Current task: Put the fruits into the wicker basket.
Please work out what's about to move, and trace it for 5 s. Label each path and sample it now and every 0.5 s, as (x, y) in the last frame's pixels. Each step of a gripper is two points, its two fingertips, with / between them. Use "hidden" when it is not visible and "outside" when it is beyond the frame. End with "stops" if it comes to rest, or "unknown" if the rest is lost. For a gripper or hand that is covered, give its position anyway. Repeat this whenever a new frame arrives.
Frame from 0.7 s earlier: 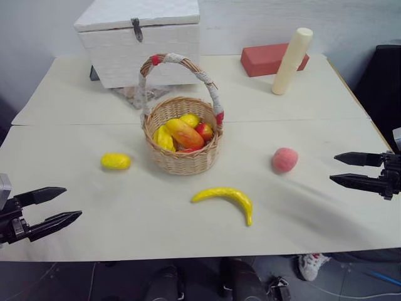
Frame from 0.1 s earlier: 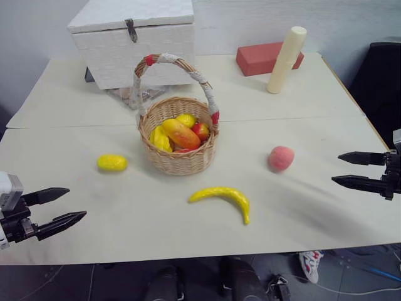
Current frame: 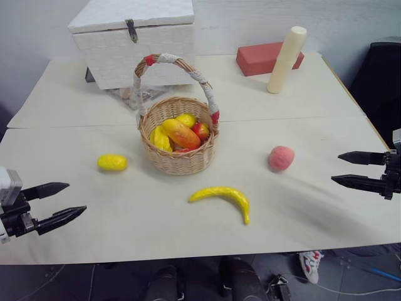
yellow lemon: (112, 162) (113, 162) (113, 162) (124, 152) (174, 111) (183, 129) (183, 142) (180, 143) (179, 143) (176, 143) (175, 143)
yellow banana: (226, 197) (226, 196) (226, 196) (228, 196) (233, 195) (235, 195) (234, 196) (232, 196) (231, 189) (198, 148) (174, 120)
pink peach: (281, 158) (282, 158) (282, 157) (284, 157) (291, 160) (292, 160) (292, 160) (289, 160) (288, 160) (286, 158) (283, 157)
wicker basket: (179, 128) (179, 127) (179, 127) (182, 126) (191, 125) (192, 125) (192, 125) (189, 126) (188, 126) (184, 126) (180, 125)
left gripper: (70, 185)/(87, 207) (87, 174)/(99, 193) (104, 163)/(110, 180) (128, 144)/(131, 160) (176, 102)/(183, 124) (164, 119)/(164, 148) (155, 144)/(149, 180) (165, 160)/(158, 196) (168, 149)/(165, 184) (150, 138)/(154, 171) (137, 129)/(146, 162)
right gripper: (337, 157)/(331, 177) (313, 152)/(307, 180) (289, 146)/(282, 182) (269, 142)/(262, 184) (266, 142)/(259, 183) (298, 163)/(288, 197) (303, 184)/(290, 210) (264, 190)/(251, 209) (243, 181)/(234, 192) (213, 142)/(203, 152) (189, 112)/(177, 121)

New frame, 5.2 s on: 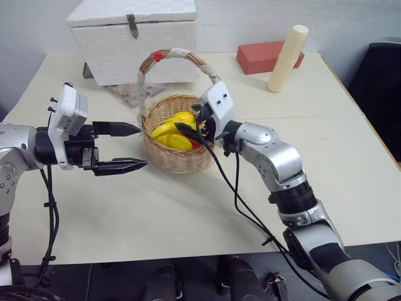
yellow lemon: (178, 142) (190, 141) (185, 142) (187, 142) (184, 142) (178, 143) (179, 141) (182, 142) (178, 142) (177, 137) (194, 132)
yellow banana: (180, 129) (193, 130) (188, 130) (189, 131) (185, 131) (179, 131) (177, 130) (179, 130) (179, 131) (179, 125) (198, 121)
pink peach: (281, 156) (289, 159) (284, 159) (285, 159) (283, 158) (228, 126) (177, 108) (177, 108) (184, 114) (191, 113) (216, 111)
wicker basket: (180, 125) (190, 125) (185, 127) (186, 127) (183, 127) (175, 127) (176, 125) (177, 127) (174, 128) (179, 123) (203, 119)
left gripper: (142, 130)/(148, 162) (172, 122)/(175, 156) (178, 125)/(178, 159) (183, 125)/(184, 159) (183, 123)/(185, 157) (149, 115)/(157, 147) (139, 114)/(151, 145) (151, 112)/(161, 144) (160, 112)/(167, 142) (162, 111)/(170, 143) (167, 110)/(176, 142)
right gripper: (189, 114)/(174, 124) (264, 142)/(244, 159) (360, 173)/(334, 183) (312, 147)/(287, 149) (292, 151)/(271, 155) (231, 119)/(211, 131) (182, 101)/(161, 111) (200, 110)/(182, 129) (256, 105)/(233, 118) (236, 103)/(221, 111) (240, 100)/(232, 104)

